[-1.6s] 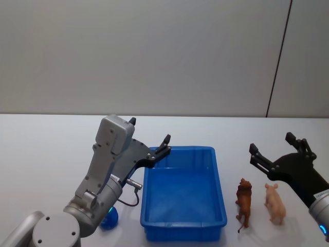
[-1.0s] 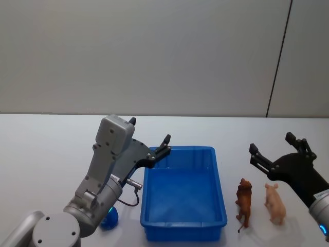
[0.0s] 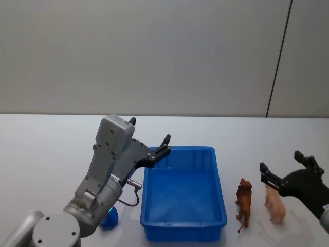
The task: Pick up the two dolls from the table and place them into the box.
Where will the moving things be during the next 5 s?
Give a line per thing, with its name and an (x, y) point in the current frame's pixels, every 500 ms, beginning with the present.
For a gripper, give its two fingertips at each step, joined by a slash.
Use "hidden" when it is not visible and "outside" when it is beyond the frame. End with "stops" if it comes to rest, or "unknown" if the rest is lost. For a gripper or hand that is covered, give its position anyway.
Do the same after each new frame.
pink toy pig: (275, 204) (275, 204) (275, 204) (275, 204) (275, 204) (276, 192) (263, 171) (240, 148) (194, 165) (180, 216) (180, 216)
robot's right gripper: (261, 168)/(293, 156) (266, 188)/(297, 176) (265, 205)/(295, 194) (262, 211)/(291, 201) (264, 212)/(284, 206) (269, 205)/(281, 202) (262, 177)/(274, 173) (232, 162)/(244, 156) (191, 172)/(203, 164) (176, 178)/(200, 160) (201, 176)/(230, 161)

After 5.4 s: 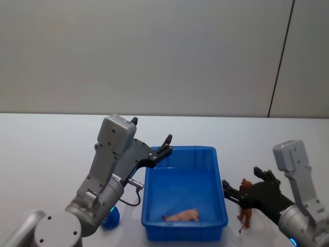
pink toy pig: (180, 216) (180, 216) (180, 216) (180, 216) (180, 216) (180, 216) (180, 216) (176, 216) (171, 213) stops
brown toy lion: (244, 203) (244, 203) (244, 203) (244, 203) (242, 199) (244, 174) (228, 159) (200, 193) (196, 194) stops
robot's left gripper: (133, 119)/(166, 135) (133, 119)/(166, 135) (133, 119)/(166, 135) (133, 119)/(166, 135) (133, 119)/(166, 135) (133, 119)/(166, 135) (133, 119)/(166, 135) (133, 119)/(166, 135) (133, 119)/(166, 135) (133, 119)/(166, 135) (120, 131)/(153, 148)
robot's right gripper: (222, 185)/(252, 172) (235, 197)/(264, 186) (234, 207)/(263, 197) (233, 212)/(254, 204) (240, 209)/(249, 206) (244, 186)/(253, 183) (226, 163)/(235, 159) (197, 169)/(209, 162) (195, 174)/(219, 159) (217, 173)/(244, 157) (227, 173)/(254, 157)

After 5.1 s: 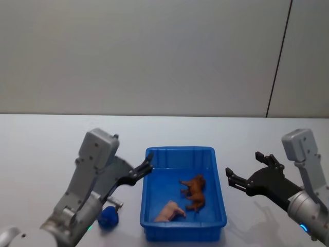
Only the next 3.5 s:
round blue toy: (108, 218) (108, 218) (108, 218) (108, 218) (110, 218) (122, 205) (139, 185) (156, 164)
robot's left gripper: (115, 137)/(147, 154) (89, 171)/(122, 187) (86, 189)/(117, 203) (93, 198)/(120, 212) (100, 208)/(120, 219) (105, 208)/(118, 217) (113, 179)/(125, 186) (147, 146)/(159, 157)

